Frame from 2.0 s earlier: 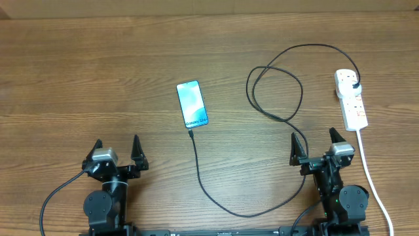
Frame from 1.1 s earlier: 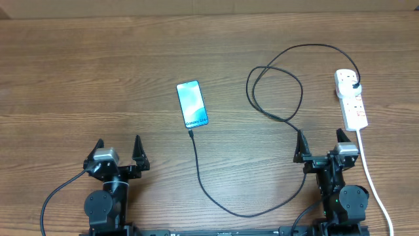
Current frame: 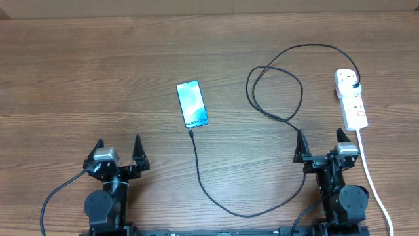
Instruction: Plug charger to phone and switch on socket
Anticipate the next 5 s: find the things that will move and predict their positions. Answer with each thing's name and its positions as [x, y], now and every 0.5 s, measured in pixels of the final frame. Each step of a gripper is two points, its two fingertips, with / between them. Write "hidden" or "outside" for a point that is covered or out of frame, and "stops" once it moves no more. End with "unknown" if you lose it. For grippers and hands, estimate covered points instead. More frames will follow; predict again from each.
robot's left gripper: [103, 141]/[137, 137] [114, 139]/[146, 138] [138, 138]/[166, 142] [164, 100]/[194, 105] [180, 87]/[211, 93] [189, 91]/[217, 98] [180, 97]/[210, 96] [174, 109]/[202, 99] [177, 108]/[204, 99] stops

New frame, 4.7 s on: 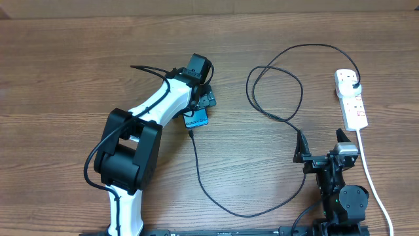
blue-screen smartphone: [192, 104] [192, 105] [190, 105] [188, 105] [187, 104] [186, 104] [184, 102] [182, 100] stops
robot's left gripper: [178, 110]/[205, 101] [177, 111]/[204, 103] [176, 113]/[200, 106] [173, 110]/[196, 105] [173, 109]/[194, 104] [168, 110]/[195, 104] [166, 105]/[194, 98] [167, 103]/[194, 97] [167, 99]/[192, 91] [167, 103]/[190, 92] [167, 104]/[191, 94]

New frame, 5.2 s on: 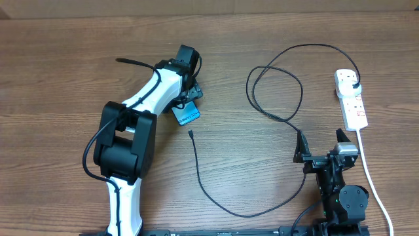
robot's left gripper: [167, 108]/[191, 98] [168, 110]/[191, 99] [170, 109]/[190, 100] [171, 108]/[190, 100] [170, 108]/[189, 102] [170, 106]/[190, 99] [172, 99]/[191, 92] [172, 100]/[191, 93] [172, 101]/[191, 94] [173, 103]/[192, 96] [173, 95]/[192, 88]

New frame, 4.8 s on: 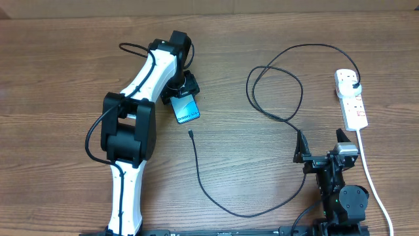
blue-screen smartphone: [181, 99] [182, 99] [183, 100] [183, 103] [183, 102] [178, 100] [171, 97] [168, 96] [166, 96] [161, 95] [163, 94]
robot's left gripper: [173, 103]/[192, 95] [173, 94]/[194, 86] [174, 107]/[195, 98] [175, 110]/[196, 101] [175, 109]/[196, 100] [175, 108]/[195, 99] [164, 104]/[183, 93] [162, 104]/[180, 92] [160, 103]/[179, 92] [154, 102]/[173, 91] [155, 101]/[174, 89]
robot's right gripper: [301, 132]/[337, 130] [301, 132]/[337, 130] [301, 132]/[337, 130] [301, 132]/[337, 130] [280, 142]/[306, 132] [269, 155]/[282, 144] [263, 165]/[273, 148] [240, 155]/[256, 143] [191, 138]/[215, 123] [183, 140]/[205, 124] [187, 137]/[210, 122]

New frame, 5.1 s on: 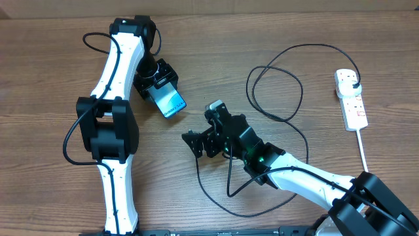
blue-screen smartphone: [163, 94] [182, 94] [192, 94] [172, 97] [170, 95] [171, 92] [185, 88] [200, 86] [206, 89] [208, 92] [210, 94]
robot's left gripper: [157, 101]/[175, 89] [181, 97]/[197, 82] [183, 102]/[199, 86] [170, 109]/[185, 92] [170, 109]/[186, 92] [162, 100]/[179, 87] [180, 96]/[196, 81] [195, 95]/[209, 79] [205, 99]/[220, 83] [205, 99]/[220, 83] [203, 95]/[216, 83]
robot's right gripper: [185, 135]/[208, 120] [193, 111]/[212, 112] [215, 105]/[231, 112] [236, 106]/[253, 118] [234, 108]/[251, 119] [196, 121]/[216, 121] [190, 101]/[210, 103] [198, 97]/[214, 102] [208, 92]/[215, 95] [211, 93]/[215, 95] [212, 98]/[212, 98]

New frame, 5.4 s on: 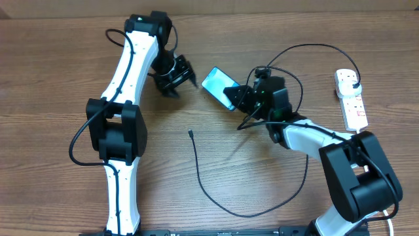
blue-screen smartphone: [224, 88] [234, 90] [234, 91] [227, 86] [223, 80] [220, 72] [219, 69] [218, 67] [213, 65] [204, 68] [199, 69]
robot's left gripper: [181, 97]/[197, 87] [183, 122]/[196, 119] [173, 110]/[203, 102] [172, 106]/[203, 101] [192, 87]/[215, 74] [202, 78]/[216, 57] [216, 71]/[224, 49] [220, 65]/[224, 51] [220, 63]/[222, 57] [219, 60]/[219, 59] [180, 71]/[180, 70]
robot's right gripper: [226, 91]/[227, 91] [238, 92]/[238, 92] [238, 93]/[238, 93] [233, 88]/[233, 88] [230, 81]/[230, 81] [223, 73]/[223, 73] [220, 73]/[220, 73] [222, 70]/[222, 70] [221, 69]/[221, 69] [215, 69]/[217, 84] [217, 87]/[224, 94]

